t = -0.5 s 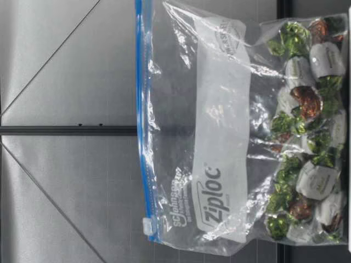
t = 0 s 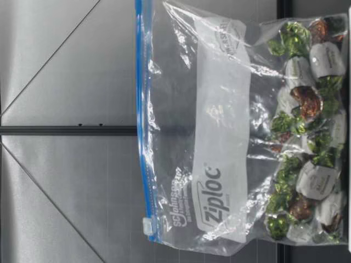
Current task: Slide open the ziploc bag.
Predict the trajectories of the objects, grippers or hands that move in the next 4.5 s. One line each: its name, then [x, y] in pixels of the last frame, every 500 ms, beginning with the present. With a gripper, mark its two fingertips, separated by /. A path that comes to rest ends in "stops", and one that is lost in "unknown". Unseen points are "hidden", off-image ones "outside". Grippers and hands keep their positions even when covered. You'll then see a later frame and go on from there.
clear ziploc bag of candies: [240, 127] [239, 127] [239, 127] [239, 127] [238, 128] [238, 128] [242, 129] [242, 127] [246, 134] [244, 133]
robot's left gripper: outside outside [177, 260]/outside [166, 251]/[161, 254] [159, 253]/[159, 253] [159, 253]/[159, 253] [159, 253]/[159, 253] [180, 256]/[180, 256] outside outside
robot's right gripper: outside outside outside [14, 148]/[44, 144] [83, 230]/[115, 211] [133, 242]/[150, 224] [148, 217]/[150, 216] [151, 126]/[152, 126] [153, 34]/[154, 35] [145, 10]/[146, 11]

